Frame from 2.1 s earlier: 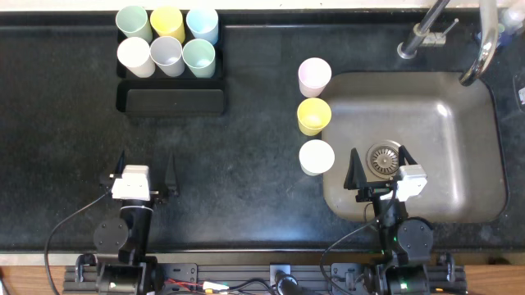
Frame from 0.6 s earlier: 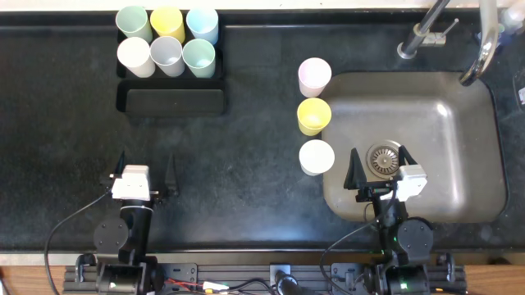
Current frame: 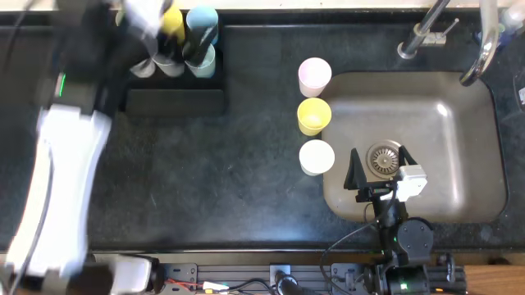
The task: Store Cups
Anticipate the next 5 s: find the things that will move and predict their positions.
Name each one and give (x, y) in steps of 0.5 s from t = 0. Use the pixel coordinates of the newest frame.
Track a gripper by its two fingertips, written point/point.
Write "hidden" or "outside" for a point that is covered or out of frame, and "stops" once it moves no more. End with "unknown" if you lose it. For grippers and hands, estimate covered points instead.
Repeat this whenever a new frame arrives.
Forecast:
pink cup: (314, 77) (314, 77) (314, 77) (281, 64) (224, 41) (168, 19) (132, 48) (119, 87) (125, 88) (130, 89) (132, 90)
robot's left gripper: (161, 11)/(206, 33) (291, 43)/(332, 42) (275, 71)/(313, 60) (272, 79)/(309, 68) (291, 73)/(292, 72) (216, 22)/(216, 21) (109, 85)/(109, 85) (105, 90)/(105, 90) (112, 90)/(112, 90) (114, 96)/(118, 90) (115, 102)/(139, 70)

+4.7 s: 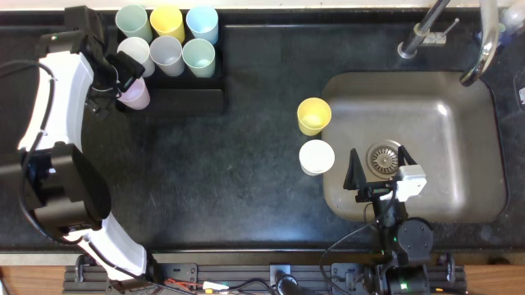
yellow cup: (313, 116) (313, 116) (313, 116) (313, 116) (312, 117) (310, 117) (285, 102) (209, 88) (166, 81) (167, 86) (166, 89)
robot's left gripper: (109, 106)/(132, 75) (156, 80)/(188, 52) (261, 112)/(303, 105) (275, 125)/(314, 119) (277, 121)/(315, 114) (292, 118)/(297, 117) (268, 103)/(269, 103) (147, 80)/(148, 79) (152, 88)/(153, 88) (153, 90)/(154, 89) (151, 94)/(154, 91)

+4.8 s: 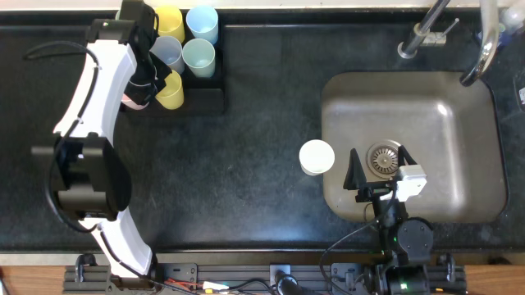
robot's left gripper: (150, 92)/(152, 90) (143, 105)/(166, 80) (121, 106)/(149, 71) (122, 146)/(161, 129) (130, 148)/(173, 149) stops
robot's right gripper: (356, 150)/(401, 148) (356, 150)/(401, 148) (356, 150)/(401, 148) (356, 150)/(401, 148) (356, 150)/(401, 148) (356, 150)/(401, 148) (356, 150)/(401, 148) (356, 151)/(401, 148) (352, 158)/(402, 151) (332, 170)/(367, 151) (328, 160)/(360, 139)

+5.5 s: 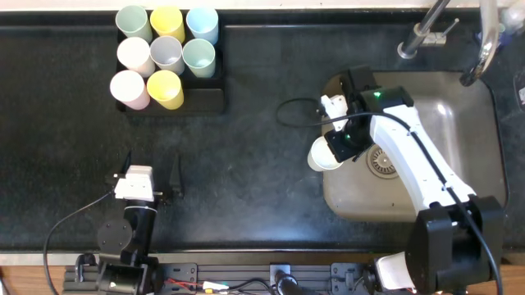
white cup: (326, 153) (283, 89) (224, 66) (207, 85) (215, 84) (212, 88) (211, 90) (208, 91) (201, 91) stops
robot's right gripper: (342, 151)/(343, 150) (297, 82)/(297, 82) (241, 60)/(242, 60) (227, 79)/(227, 78) (231, 78)/(232, 77) (228, 83)/(229, 82) (227, 83)/(227, 83) (218, 95)/(237, 74) (212, 89)/(239, 62) (234, 55)/(268, 28) (346, 60)/(403, 42)

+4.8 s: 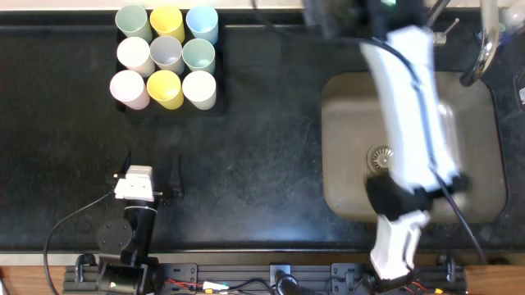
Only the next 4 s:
robot's right gripper: (320, 19)/outside (390, 100)/(445, 110) (385, 144)/(430, 157) (382, 139)/(424, 150) (381, 144)/(422, 154) (369, 147)/(415, 151) (356, 151)/(403, 147) stops

